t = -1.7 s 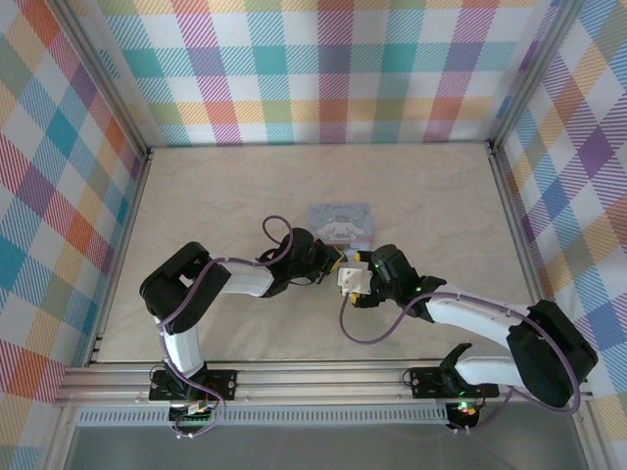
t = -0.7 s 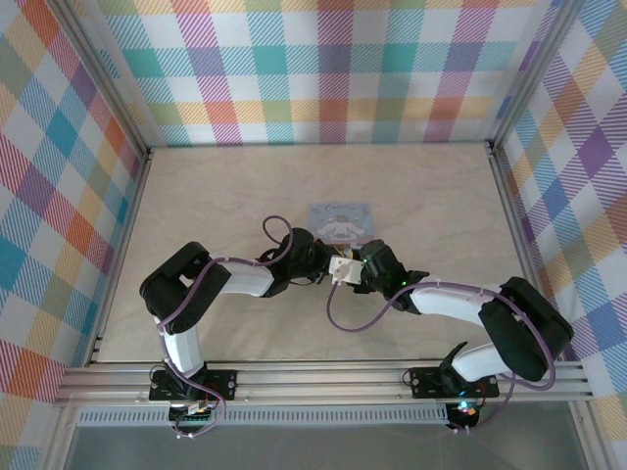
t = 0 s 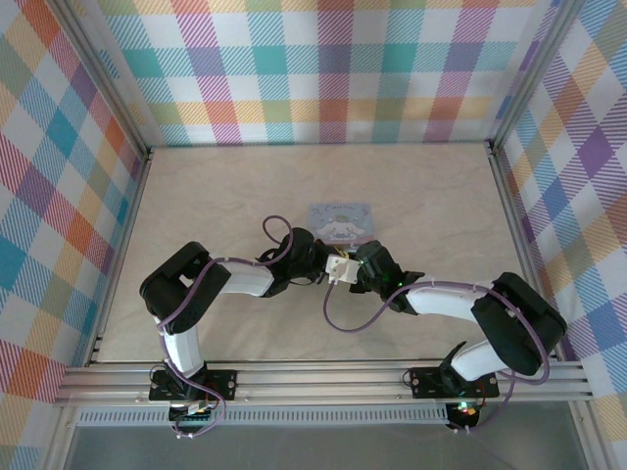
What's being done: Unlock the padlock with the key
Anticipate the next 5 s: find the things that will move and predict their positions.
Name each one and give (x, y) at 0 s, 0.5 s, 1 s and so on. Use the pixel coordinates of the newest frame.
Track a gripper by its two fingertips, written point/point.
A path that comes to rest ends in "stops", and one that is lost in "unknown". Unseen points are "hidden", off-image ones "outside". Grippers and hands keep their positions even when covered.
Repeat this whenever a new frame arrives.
robot's left gripper: (341, 258)/(341, 258) (340, 257)/(341, 256) (340, 257)/(341, 256) (342, 257)/(342, 256) (341, 258)/(341, 256) (338, 263)/(342, 255) (322, 258)/(334, 241) (288, 243)/(304, 225) (300, 223)/(318, 209) (306, 226)/(325, 213) (305, 229)/(323, 217)
robot's right gripper: (345, 266)/(347, 259) (346, 262)/(346, 262) (346, 262)/(346, 261) (346, 262)/(347, 262) (345, 262)/(345, 262) (346, 264)/(346, 263) (351, 263)/(351, 263) (358, 261)/(358, 261) (361, 261)/(361, 261) (362, 262)/(362, 262) (360, 264)/(368, 266)

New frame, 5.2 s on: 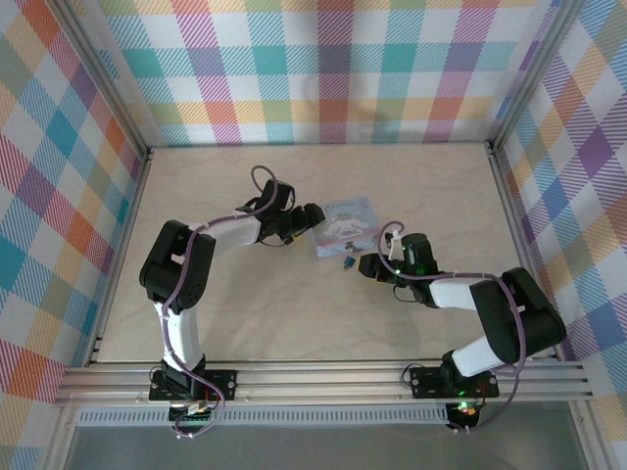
light blue cartoon tin box: (345, 227) (333, 236) (323, 241) stops
small blue padlock: (350, 259) (347, 265) (343, 267) (342, 268) stops
small silver key: (346, 268) (344, 275) (342, 277) (341, 278) (341, 278) (341, 278) (336, 279) stops
robot's left gripper: (302, 232)/(320, 220) (291, 245)/(310, 233) (281, 256)/(300, 243) (279, 259)/(298, 246) stops
robot's right gripper: (359, 262)/(370, 264) (353, 252)/(369, 255) (344, 236)/(357, 239) (347, 253)/(356, 255) (340, 257)/(346, 259) (336, 256)/(343, 257) (332, 261)/(338, 262) (334, 265)/(338, 265) (335, 265)/(338, 266) (338, 265)/(338, 265) (340, 261)/(340, 261)

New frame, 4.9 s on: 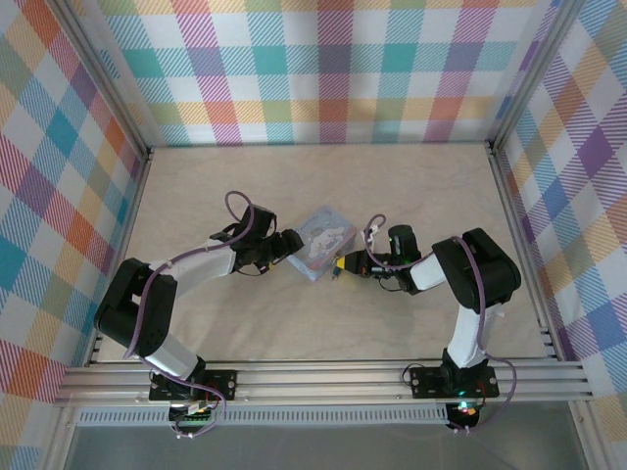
small blue padlock: (337, 269) (338, 263) (342, 257) (347, 250) (360, 254) (371, 273) (379, 305) (378, 315) (377, 318) stops
small silver key: (333, 278) (334, 271) (337, 265) (340, 258) (355, 263) (368, 284) (375, 316) (377, 326) stops
robot's left gripper: (278, 260)/(298, 247) (278, 260)/(298, 247) (278, 261)/(298, 247) (275, 263)/(299, 247) (264, 251)/(291, 234) (229, 247)/(256, 229) (220, 250)/(248, 232) stops
robot's right gripper: (339, 263)/(339, 263) (341, 256)/(341, 256) (343, 252)/(343, 252) (350, 246)/(350, 246) (364, 249)/(364, 249) (378, 265)/(378, 265) (381, 298)/(381, 298) (381, 309)/(381, 309) (377, 313)/(377, 313) (371, 312)/(371, 312) (369, 312)/(372, 312)

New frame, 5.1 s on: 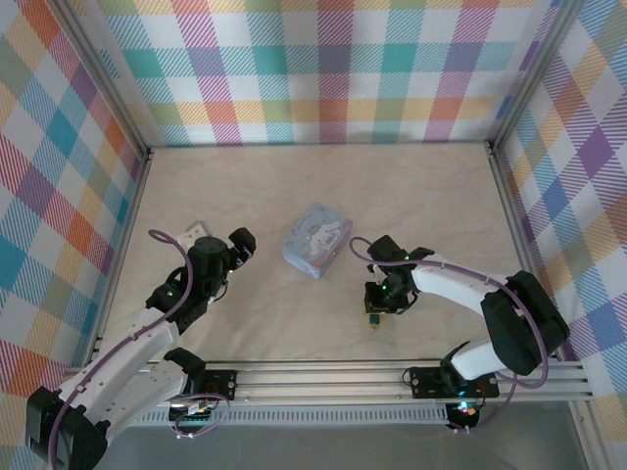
robot's left gripper: (217, 254)/(244, 234) (216, 254)/(244, 235) (211, 254)/(241, 236) (214, 253)/(245, 237) (215, 253)/(248, 238) (215, 252)/(247, 238) (211, 249)/(244, 236) (195, 227)/(233, 217) (189, 220)/(226, 215) (197, 229)/(233, 228) (200, 233)/(234, 232)
robot's right gripper: (369, 311)/(373, 311) (369, 294)/(379, 293) (376, 256)/(394, 252) (397, 242)/(433, 237) (405, 250)/(439, 245) (401, 233)/(434, 227) (409, 233)/(441, 229) (415, 223)/(447, 223) stops

